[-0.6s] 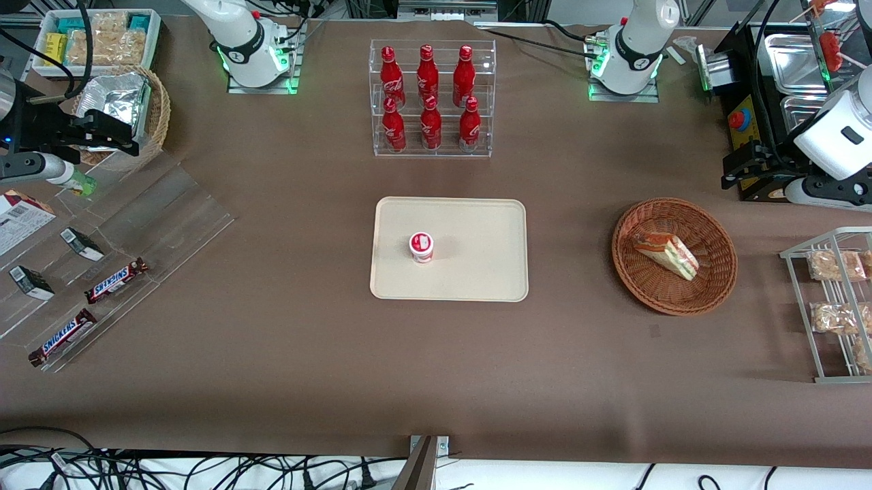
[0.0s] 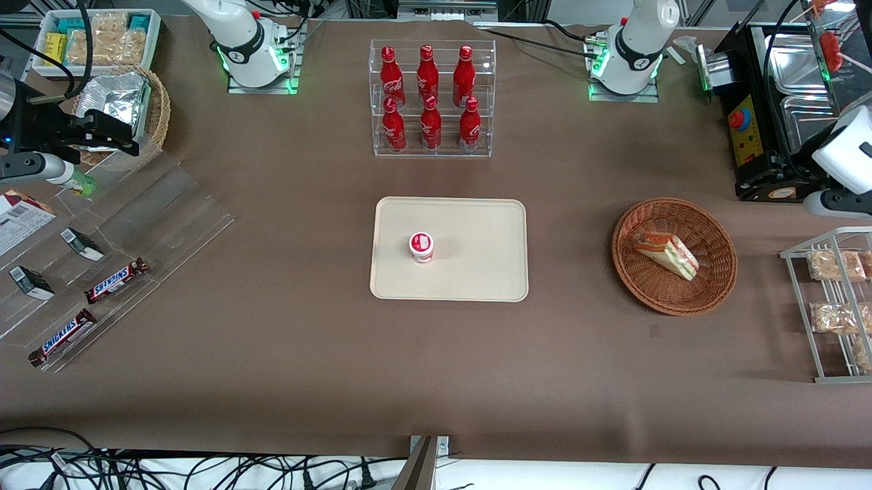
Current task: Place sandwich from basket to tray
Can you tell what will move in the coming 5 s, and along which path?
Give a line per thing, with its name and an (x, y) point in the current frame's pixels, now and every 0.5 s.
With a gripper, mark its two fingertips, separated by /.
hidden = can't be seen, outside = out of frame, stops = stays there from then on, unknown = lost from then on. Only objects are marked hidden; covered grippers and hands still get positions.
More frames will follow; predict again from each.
wrapped triangular sandwich: (668, 255) (668, 255) (668, 255) (668, 255) (668, 255) (668, 255) (668, 255) (671, 253) (677, 251) (654, 243) (621, 232)
gripper: (739, 191)/(795, 195) (722, 227)/(769, 219) (703, 243)/(740, 223) (685, 253)/(712, 227) (675, 256)/(697, 230) (669, 264)/(689, 236) (660, 264)/(679, 238) (661, 260)/(671, 245) (671, 252)/(676, 245) (672, 239)/(679, 234) (638, 219)/(647, 219)

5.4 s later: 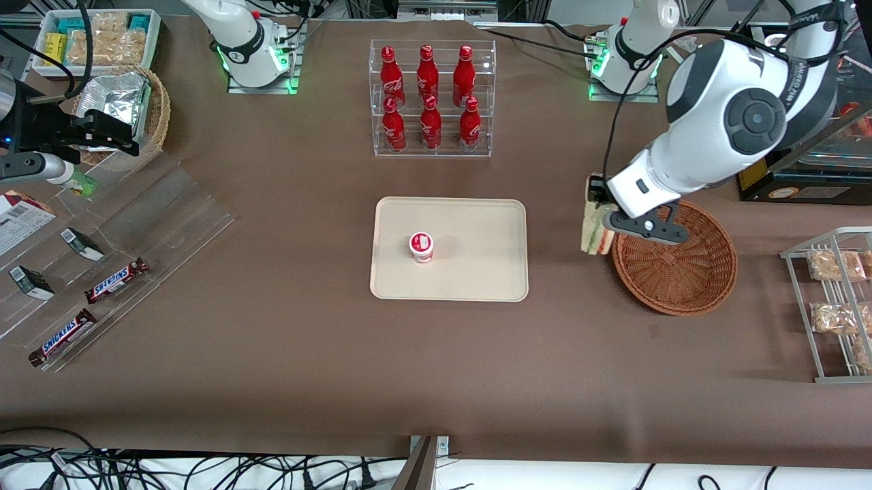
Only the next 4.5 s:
wrapped triangular sandwich: (597, 225) (561, 232) (525, 239) (505, 243) (499, 243) (493, 244) stops
gripper: (595, 205)/(604, 207) (547, 207)/(556, 209) (513, 221)/(521, 222) (494, 235)/(502, 235) (488, 236)/(495, 237) (483, 236)/(499, 236) (480, 243)/(517, 239) (543, 251)/(584, 236) (597, 236)/(641, 216) (647, 226)/(694, 209)

